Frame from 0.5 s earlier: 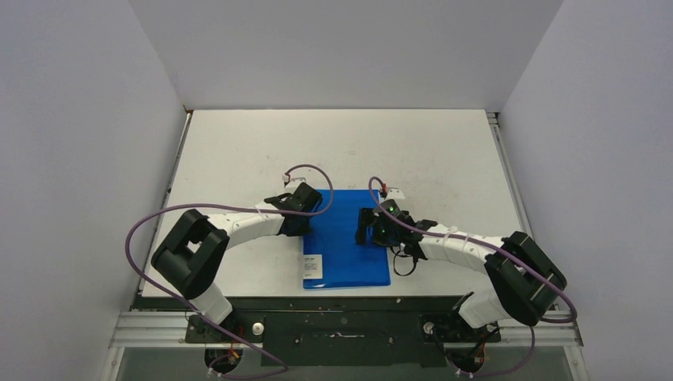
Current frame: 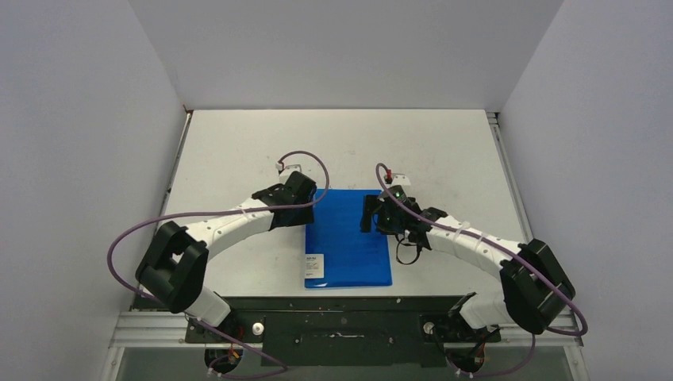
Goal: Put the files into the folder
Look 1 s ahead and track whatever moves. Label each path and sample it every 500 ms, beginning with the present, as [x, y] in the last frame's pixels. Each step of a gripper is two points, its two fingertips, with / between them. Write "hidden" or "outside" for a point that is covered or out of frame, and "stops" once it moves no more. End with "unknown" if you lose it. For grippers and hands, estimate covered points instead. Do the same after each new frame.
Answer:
robot's left gripper: [291, 220]/[306, 218] [277, 198]/[307, 195] [255, 189]/[287, 193]
robot's right gripper: [362, 223]/[392, 224] [380, 195]/[411, 196] [401, 183]/[434, 185]

